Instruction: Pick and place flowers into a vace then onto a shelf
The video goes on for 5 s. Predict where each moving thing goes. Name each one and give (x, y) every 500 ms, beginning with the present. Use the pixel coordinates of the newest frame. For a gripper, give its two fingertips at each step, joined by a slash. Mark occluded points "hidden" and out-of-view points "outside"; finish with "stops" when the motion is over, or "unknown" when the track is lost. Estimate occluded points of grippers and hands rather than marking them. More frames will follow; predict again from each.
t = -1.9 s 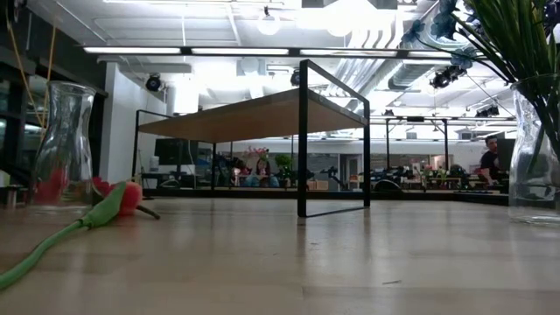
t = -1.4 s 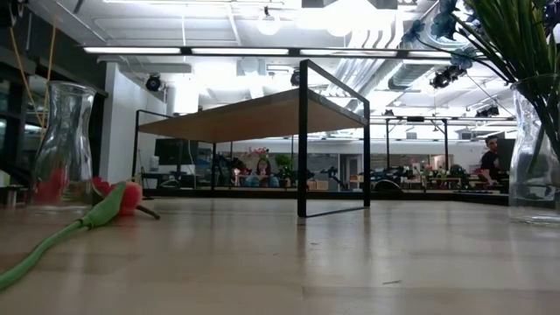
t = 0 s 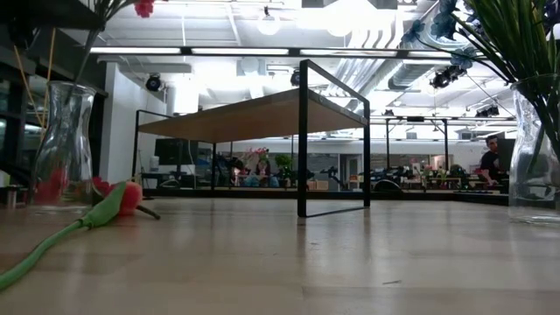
red blossom bunch with grassy leaves: (105, 13) (99, 40) (93, 66) (88, 73) stops
clear glass vase: (64, 147) (57, 146) (49, 146) stops
robot's left gripper: (112, 15)/(113, 12) (102, 36)/(104, 26) (99, 39)/(101, 29) (59, 12)/outside outside outside outside outside (2, 49)/(56, 26) (54, 69)/(96, 46) (19, 90)/(116, 40)

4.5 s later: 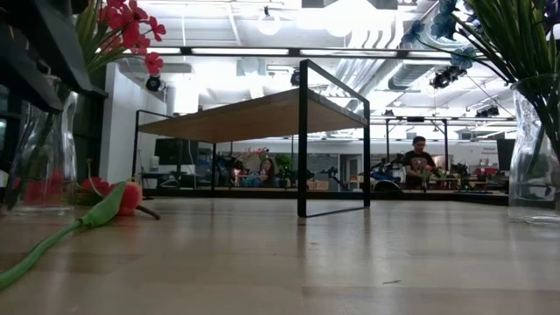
robot's left gripper: (54, 69)/(96, 46) (19, 90)/(116, 40) (12, 100)/(145, 20) outside/(130, 69) outside/(137, 144) outside/(108, 212) outside/(113, 230) outside/(113, 241) outside/(92, 243) outside/(50, 264) (4, 267)/(17, 266)

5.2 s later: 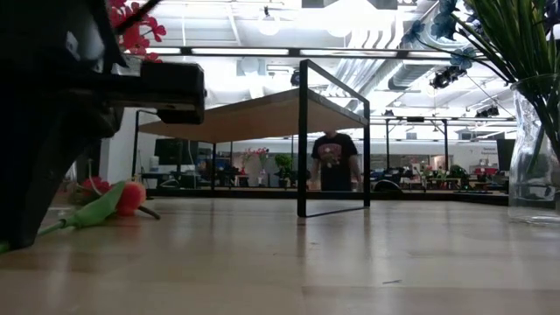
red tulip with green stem: (74, 220) (84, 178) (89, 152) hidden hidden hidden hidden hidden hidden hidden hidden
robot's left gripper: outside/(4, 269) (1, 157)/(11, 158) (84, 119)/(92, 119) outside outside outside outside outside outside outside outside

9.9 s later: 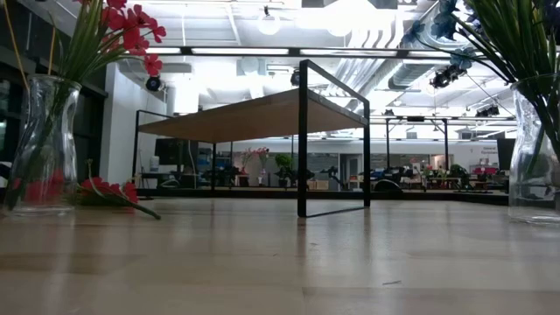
red tulip with green stem: hidden hidden hidden (50, 12) (54, 28) (53, 52) (48, 73) (45, 86) (42, 86) stops
robot's left gripper: outside outside outside outside outside outside (92, 10)/outside (59, 2)/outside (27, 23)/outside outside outside

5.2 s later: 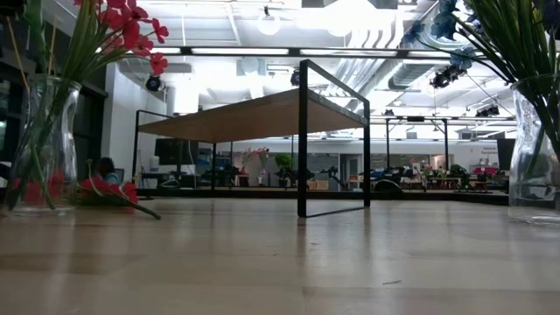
robot's left gripper: (6, 5)/outside (15, 11)/outside (11, 8)/outside outside (30, 68)/(32, 51) (62, 75)/(62, 69) (74, 19)/(75, 8) outside (101, 1)/outside (92, 20)/(85, 8) (69, 42)/(60, 29)

